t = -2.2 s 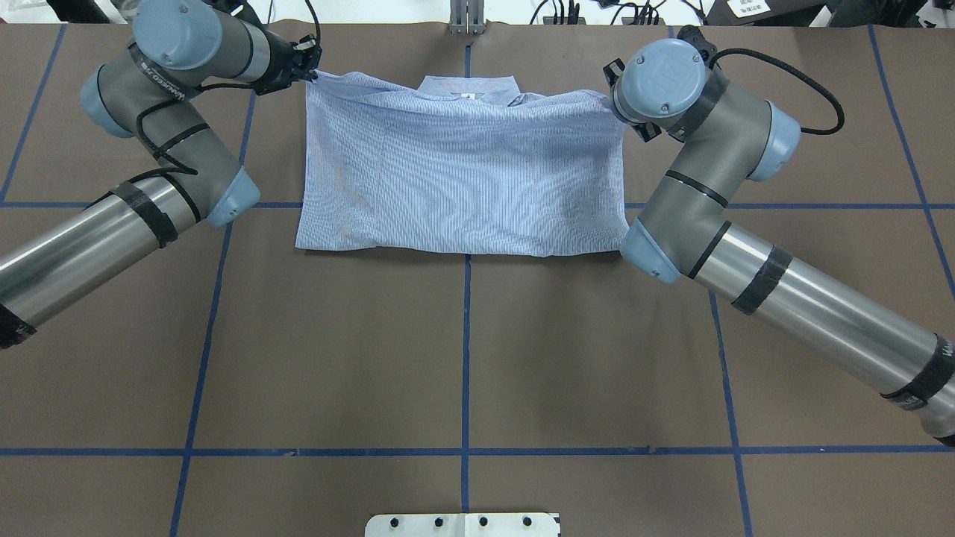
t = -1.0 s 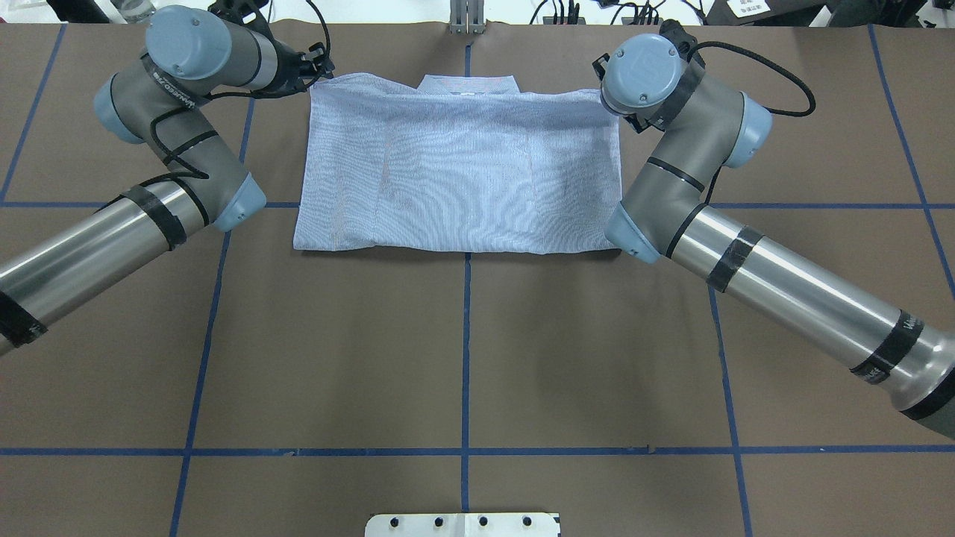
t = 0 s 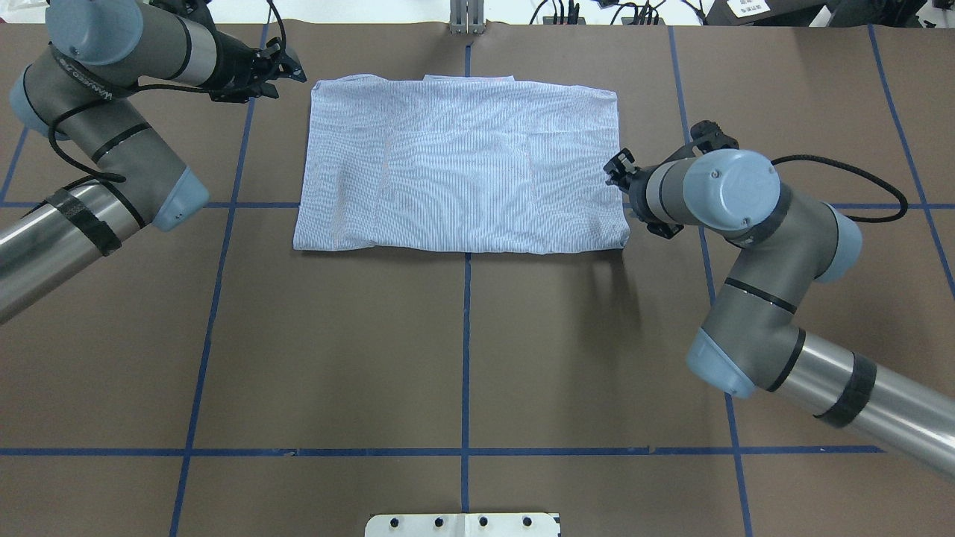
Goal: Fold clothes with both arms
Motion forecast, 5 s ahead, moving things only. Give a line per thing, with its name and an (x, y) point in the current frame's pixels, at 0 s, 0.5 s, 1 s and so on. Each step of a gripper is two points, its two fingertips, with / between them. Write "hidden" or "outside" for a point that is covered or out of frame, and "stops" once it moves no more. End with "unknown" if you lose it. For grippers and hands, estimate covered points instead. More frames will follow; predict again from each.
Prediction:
light blue striped shirt: (460, 167) (460, 167) (460, 167) (477, 192) (508, 238) (540, 308) (555, 349) stops
robot's left gripper: (277, 92)/(303, 77) (270, 96)/(296, 82) (266, 98)/(292, 84) (266, 99)/(292, 85) (269, 97)/(295, 83) (295, 108)/(321, 92) (330, 190)/(358, 168) (346, 283)/(373, 261) (348, 301)/(376, 280) (354, 304)/(375, 288) (361, 294)/(361, 294)
robot's right gripper: (613, 183)/(632, 209) (605, 222)/(628, 248) (611, 222)/(622, 235) (622, 230)/(622, 231) (637, 327)/(638, 328) (639, 498)/(639, 499) (623, 533)/outside (617, 405)/(669, 453) (595, 363)/(644, 408) stops

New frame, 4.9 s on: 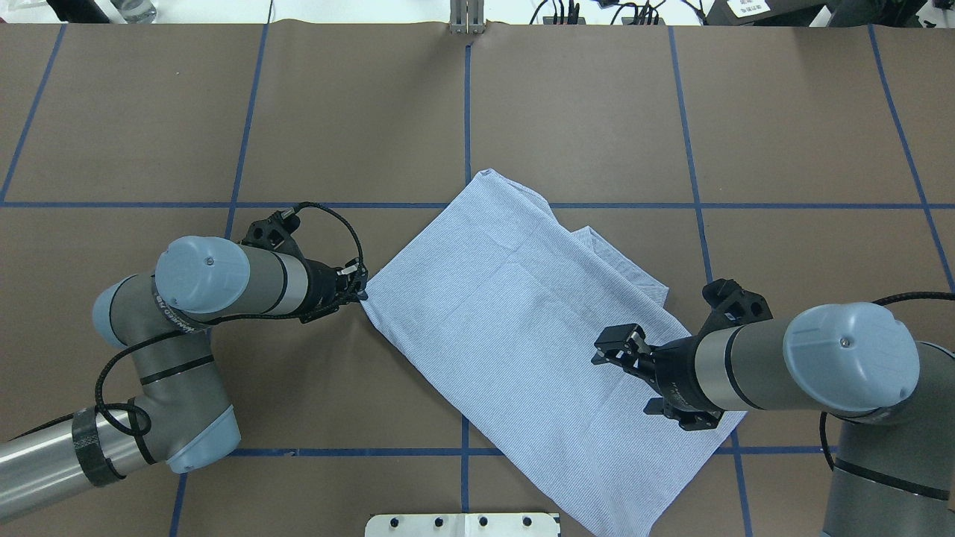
light blue striped shirt: (557, 349) (520, 317) (484, 285) (466, 271) stops
robot's left gripper: (362, 295)/(362, 294) (344, 244)/(344, 244) (351, 133)/(351, 132) (364, 91)/(371, 87) (315, 80)/(343, 65) (311, 81)/(338, 66) (308, 84)/(335, 69) stops
robot's right gripper: (597, 359)/(645, 404) (599, 354)/(647, 399) (605, 338)/(651, 383) (609, 324)/(653, 369) (583, 343)/(623, 387) (546, 375)/(582, 421) (530, 369)/(566, 414) (538, 367)/(575, 412) (544, 363)/(579, 407) (545, 366)/(578, 406) (555, 390)/(560, 395)

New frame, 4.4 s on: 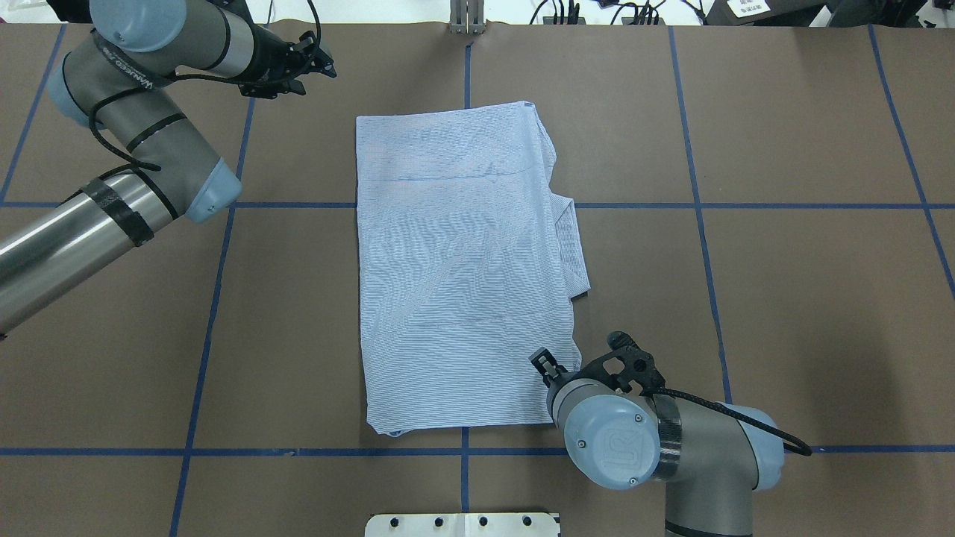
light blue striped shirt: (466, 272) (466, 272) (466, 272) (466, 272) (466, 272) (466, 272) (466, 272) (466, 272) (460, 275) (458, 252) (458, 222)
robot's left gripper: (305, 89)/(333, 73) (303, 89)/(332, 73) (307, 94)/(335, 77) (325, 220)/(350, 197) (349, 360)/(375, 337) (354, 390)/(377, 371) (359, 407)/(378, 392) (369, 412)/(374, 409) (364, 411)/(365, 410) (361, 370)/(361, 370) (367, 250)/(368, 250)
robot's right gripper: (546, 365)/(578, 405) (554, 385)/(563, 396) (554, 391)/(555, 392) (554, 389)/(554, 390) (554, 389)/(554, 390) (553, 390)/(554, 391) (552, 390)/(553, 390) (551, 389)/(552, 390) (551, 387)/(552, 388) (560, 343)/(561, 344) (567, 254)/(567, 255)

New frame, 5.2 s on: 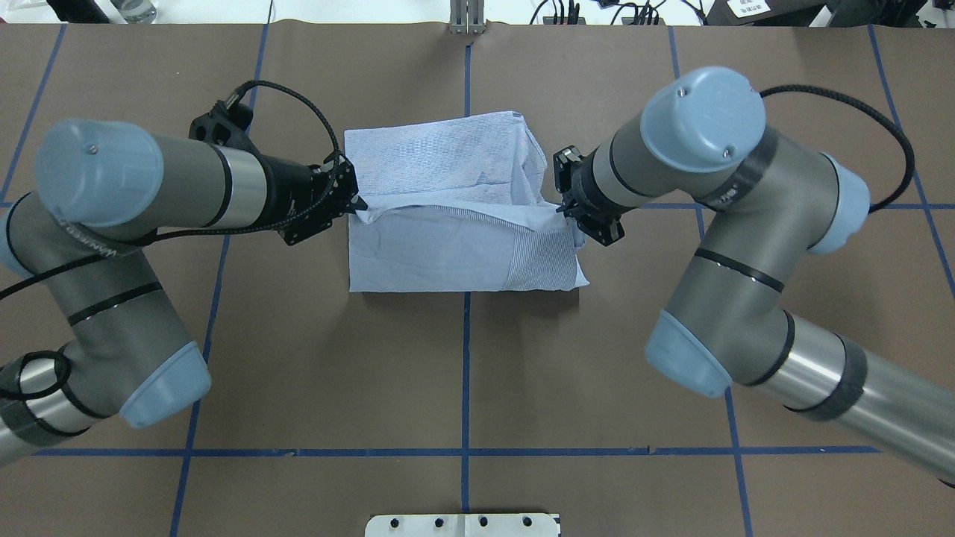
light blue striped shirt: (458, 209) (458, 197) (458, 186) (458, 175) stops
robot's left gripper: (361, 204)/(362, 204) (353, 137)/(353, 137) (353, 118)/(354, 118) (350, 118)/(350, 117) (352, 116)/(353, 115) (346, 116)/(361, 101) (332, 99)/(352, 80) (295, 84)/(316, 67) (191, 64)/(214, 54) (69, 62)/(93, 63) outside
robot's right gripper: (562, 211)/(563, 211) (543, 144)/(543, 145) (539, 112)/(539, 113) (532, 99)/(533, 100) (530, 98)/(531, 99) (530, 101)/(535, 108) (523, 72)/(544, 101) (558, 36)/(592, 77) (676, 53)/(720, 83) (802, 87)/(856, 105) (943, 128)/outside

